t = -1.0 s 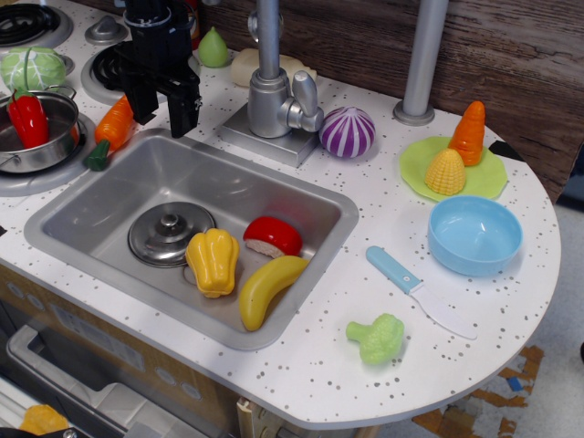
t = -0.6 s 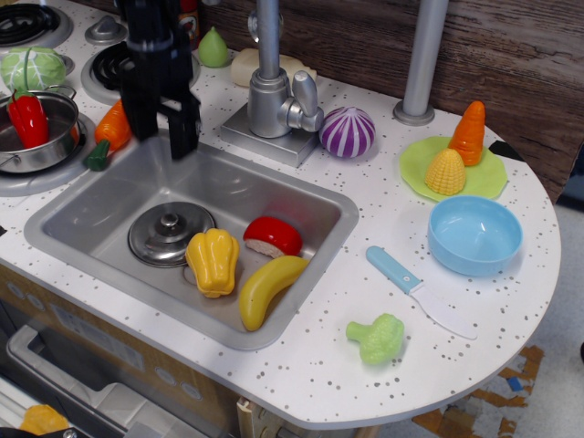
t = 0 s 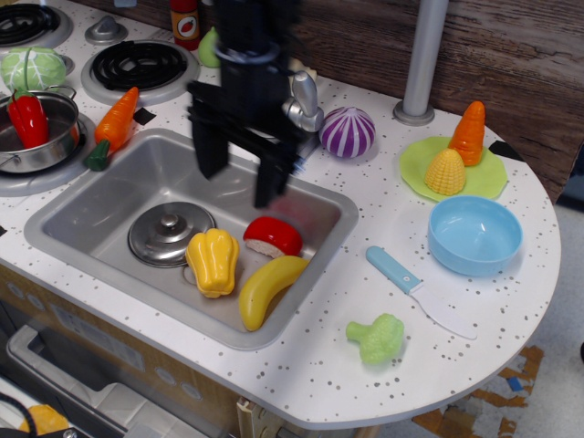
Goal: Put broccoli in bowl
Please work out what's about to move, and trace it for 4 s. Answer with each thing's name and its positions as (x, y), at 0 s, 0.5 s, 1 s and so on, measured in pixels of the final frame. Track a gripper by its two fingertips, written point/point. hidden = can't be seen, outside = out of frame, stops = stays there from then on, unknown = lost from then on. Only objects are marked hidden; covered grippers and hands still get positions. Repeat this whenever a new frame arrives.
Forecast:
green toy broccoli: (377, 339) (375, 338) (369, 334) (362, 331) (354, 343) (356, 345) (395, 292) (435, 239) (474, 185)
black robot gripper: (210, 176)/(263, 205) (286, 235)/(345, 275) (305, 279)/(366, 317) (324, 323)/(386, 359) (337, 339)/(382, 363) (354, 335)/(382, 347) (392, 283)/(421, 295) (431, 231)/(460, 244) (470, 179)/(499, 192)

